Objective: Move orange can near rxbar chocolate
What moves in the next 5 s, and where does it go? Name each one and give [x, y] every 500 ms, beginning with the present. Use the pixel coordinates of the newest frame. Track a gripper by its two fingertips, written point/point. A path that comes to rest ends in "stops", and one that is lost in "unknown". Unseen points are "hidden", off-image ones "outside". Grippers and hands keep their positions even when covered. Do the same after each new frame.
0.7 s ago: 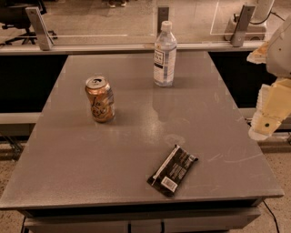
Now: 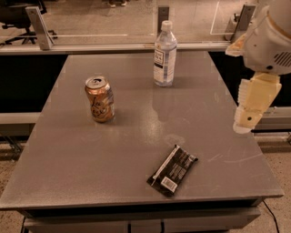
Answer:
orange soda can: [100, 99] [100, 99] [100, 99] [100, 99] [100, 99] [100, 99] [100, 99] [99, 98] [104, 97] [113, 103] [131, 124]
robot gripper: [241, 129]/[228, 52] [188, 107]/[174, 40] [144, 100]/[123, 41] [117, 103]/[91, 47] [118, 107]/[93, 51] [115, 109]/[89, 53] [108, 107]/[89, 68] [103, 104]/[92, 82] [109, 104]/[98, 80] [121, 112]/[108, 85] [139, 134]/[127, 104]

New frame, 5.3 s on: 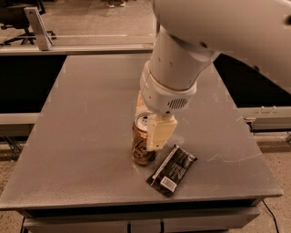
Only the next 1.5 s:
robot gripper: [153, 148]/[141, 117] [151, 147]/[139, 116] [149, 145]/[138, 114] [164, 153]/[140, 94]

